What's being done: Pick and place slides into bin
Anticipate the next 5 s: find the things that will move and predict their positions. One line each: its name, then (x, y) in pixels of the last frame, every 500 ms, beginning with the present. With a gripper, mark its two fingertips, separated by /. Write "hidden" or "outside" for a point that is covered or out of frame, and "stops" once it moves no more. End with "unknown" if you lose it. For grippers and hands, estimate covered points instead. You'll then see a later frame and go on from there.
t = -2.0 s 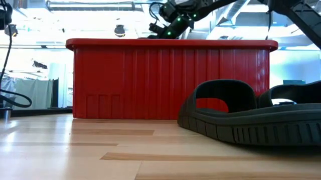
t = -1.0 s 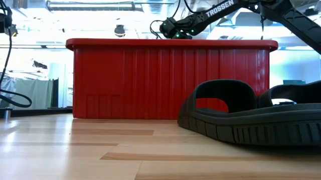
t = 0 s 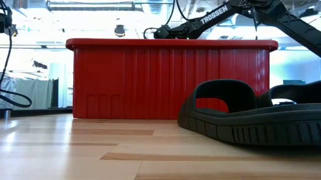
robot's right gripper: (149, 77)/(149, 77) (146, 77)/(147, 76) (143, 76)/(145, 75) (142, 71)/(144, 69) (140, 54)/(142, 54) (146, 27)/(148, 28) (165, 8)/(164, 12) outside outside outside outside

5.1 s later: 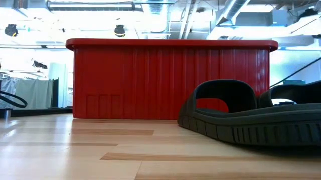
robot's left gripper: outside outside outside outside outside outside outside outside outside outside (171, 10)/outside

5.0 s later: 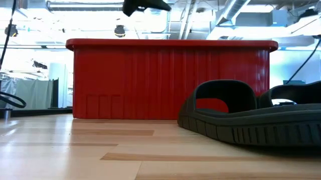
black slide sandal: hidden hidden hidden hidden hidden hidden hidden hidden (319, 57) (293, 26) (265, 6)
black slide sandal: (256, 115) (256, 115) (256, 115) (256, 115) (256, 115) (256, 115) (254, 115) (251, 115) (247, 114) stops
robot's left gripper: (171, 10)/outside (181, 13)/outside (180, 9)/outside (179, 11)/outside (179, 11)/outside (179, 11)/outside (180, 10)/outside (180, 9)/outside (185, 0)/outside outside outside

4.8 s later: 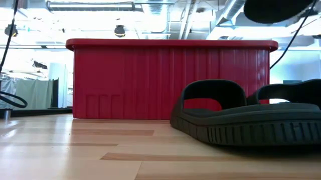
black slide sandal: (278, 7) (250, 5) (233, 8) (223, 13) (215, 28) (214, 44) hidden hidden hidden hidden hidden
robot's right gripper: outside outside outside (221, 12)/(221, 12) (208, 40)/(208, 40) (206, 62)/(206, 62) (208, 66)/(208, 66) (207, 79)/(207, 79) (204, 81)/(204, 81) (206, 83)/(206, 83) (210, 88)/(210, 88)

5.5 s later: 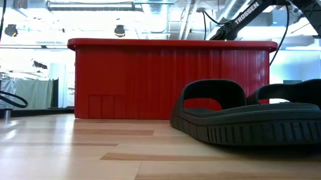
robot's right gripper: (208, 89)/(208, 89) (209, 91)/(208, 90) (210, 92)/(210, 91) (210, 92)/(209, 90) (214, 82)/(212, 80) (216, 53)/(214, 54) (231, 16)/(226, 22) outside outside outside outside

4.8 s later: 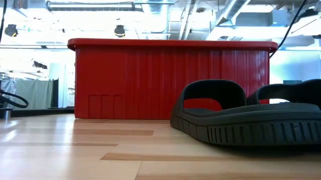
black slide sandal: hidden hidden hidden hidden hidden hidden hidden (318, 69) (301, 38) (269, 8) (233, 9)

